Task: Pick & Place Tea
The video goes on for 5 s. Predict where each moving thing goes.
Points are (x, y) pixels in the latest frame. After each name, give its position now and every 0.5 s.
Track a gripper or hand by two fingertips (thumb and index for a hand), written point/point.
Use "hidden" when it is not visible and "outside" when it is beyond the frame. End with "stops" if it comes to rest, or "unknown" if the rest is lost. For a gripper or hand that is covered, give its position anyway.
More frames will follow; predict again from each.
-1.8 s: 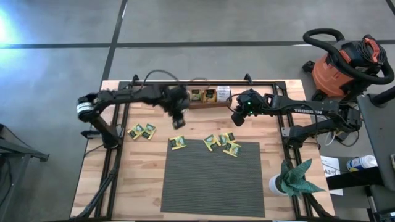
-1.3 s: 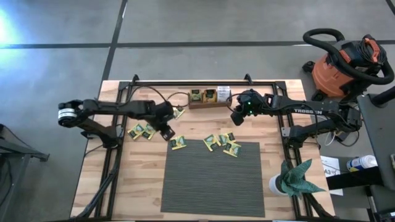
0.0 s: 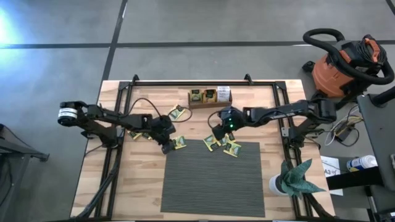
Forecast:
green and yellow tea bag: (178, 142) (178, 142) (179, 142) (181, 138) (181, 146) (181, 153) (181, 152) (181, 152) stops
robot's left gripper: (174, 147)/(175, 149) (175, 143)/(176, 144) (175, 140)/(176, 142) (180, 131)/(181, 133) (176, 149)/(178, 150) (177, 154)/(179, 156) (175, 142)/(177, 143) (173, 146)/(175, 147) (168, 154)/(170, 154) (175, 159)/(177, 159) (177, 167)/(179, 167)
robot's right gripper: (213, 132)/(215, 131) (208, 135)/(209, 133) (202, 134)/(203, 132) (198, 137)/(199, 136) (200, 137)/(201, 135) (201, 136)/(202, 134) (200, 136)/(201, 134) (200, 141)/(201, 139) (195, 140)/(195, 138) (185, 144)/(186, 142) (185, 151)/(186, 149)

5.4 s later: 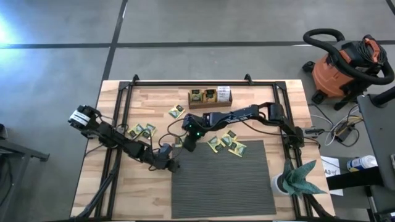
green and yellow tea bag: (181, 141) (182, 136) (183, 134) (183, 134) (184, 134) (184, 134) (186, 134) (191, 124) (197, 115) stops
robot's left gripper: (177, 167)/(179, 168) (175, 155)/(176, 156) (169, 137)/(172, 136) (173, 137)/(177, 137) (177, 137)/(181, 136) (179, 136)/(182, 135) (182, 133)/(182, 133) (183, 121)/(183, 121) (189, 113)/(189, 113) stops
robot's right gripper: (186, 142)/(187, 140) (186, 135)/(188, 134) (187, 136)/(189, 134) (188, 136)/(189, 134) (188, 137)/(190, 135) (188, 137)/(189, 135) (190, 133)/(191, 131) (199, 112)/(199, 109) (198, 117)/(198, 114) stops

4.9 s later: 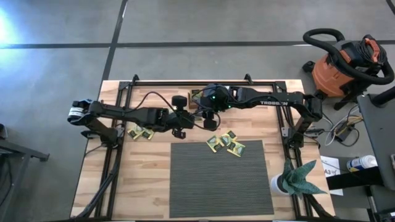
green and yellow tea bag: (199, 115) (199, 114) (199, 113) (199, 111) (202, 101) (201, 94) (199, 93) (200, 93) (203, 93) (206, 93) (209, 90)
human hand: outside outside outside outside outside outside (225, 220)/(220, 211) (226, 219)/(222, 211) (228, 219)/(224, 210) (230, 219)/(226, 210) (233, 221)/(230, 214)
robot's left gripper: (190, 113)/(190, 113) (191, 112)/(191, 112) (191, 111)/(191, 111) (189, 112)/(189, 113) (174, 106)/(175, 107) (170, 106)/(171, 107) (174, 113)/(175, 114) stops
robot's right gripper: (196, 116)/(196, 113) (197, 114)/(197, 114) (198, 114)/(198, 114) (198, 112)/(198, 112) (199, 101)/(199, 101) (196, 96)/(196, 96) (194, 93)/(194, 93) (199, 92)/(199, 92) (200, 94)/(200, 94) (203, 98)/(203, 93) (205, 94)/(205, 89)

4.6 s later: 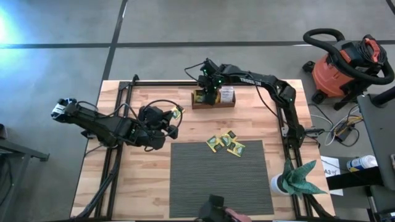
robot's right gripper: (203, 96)/(203, 92) (205, 92)/(205, 88) (208, 88)/(208, 83) (209, 89)/(210, 85) (209, 89)/(210, 85) (210, 91)/(211, 87) (211, 93)/(211, 90) (211, 93)/(211, 90) (210, 97)/(210, 94) (209, 104)/(209, 102) (208, 108)/(208, 106)

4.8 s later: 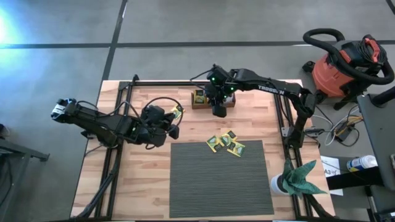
green and yellow tea bag: (177, 112) (177, 112) (177, 112) (177, 112) (177, 112) (177, 112) (177, 112) (177, 112) (177, 112) (177, 112) (182, 122)
robot's left gripper: (174, 113)/(175, 114) (174, 115)/(176, 116) (175, 120)/(176, 121) (174, 116)/(175, 117) (173, 114)/(175, 115) (173, 114)/(175, 115) (173, 119)/(175, 120) (183, 129)/(184, 129) (174, 116)/(175, 116) (174, 109)/(175, 110) (178, 121)/(179, 121)
robot's right gripper: (208, 107)/(208, 104) (208, 111)/(208, 108) (220, 122)/(220, 120) (233, 126)/(234, 124) (236, 127)/(237, 125) (236, 127)/(237, 126) (237, 130)/(238, 127) (236, 135)/(238, 130) (229, 134)/(230, 130) stops

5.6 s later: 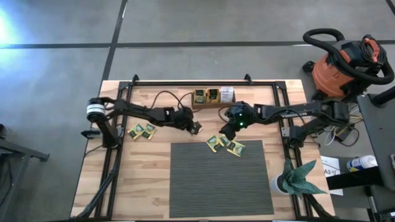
green and yellow tea bag: (194, 128) (195, 128) (197, 130) (198, 130) (199, 129) (202, 122) (201, 112) (200, 103) (199, 97) stops
robot's left gripper: (193, 126)/(194, 126) (188, 126)/(189, 127) (190, 132)/(191, 132) (192, 131)/(193, 132) (194, 130)/(195, 131) (196, 121)/(197, 122) (190, 108)/(191, 109) stops
robot's right gripper: (219, 132)/(221, 130) (209, 131)/(212, 129) (203, 129)/(206, 126) (201, 131)/(206, 128) (204, 132)/(205, 131) (210, 118)/(210, 118) (214, 96)/(214, 96) (205, 89)/(205, 89) (202, 93)/(202, 93) stops

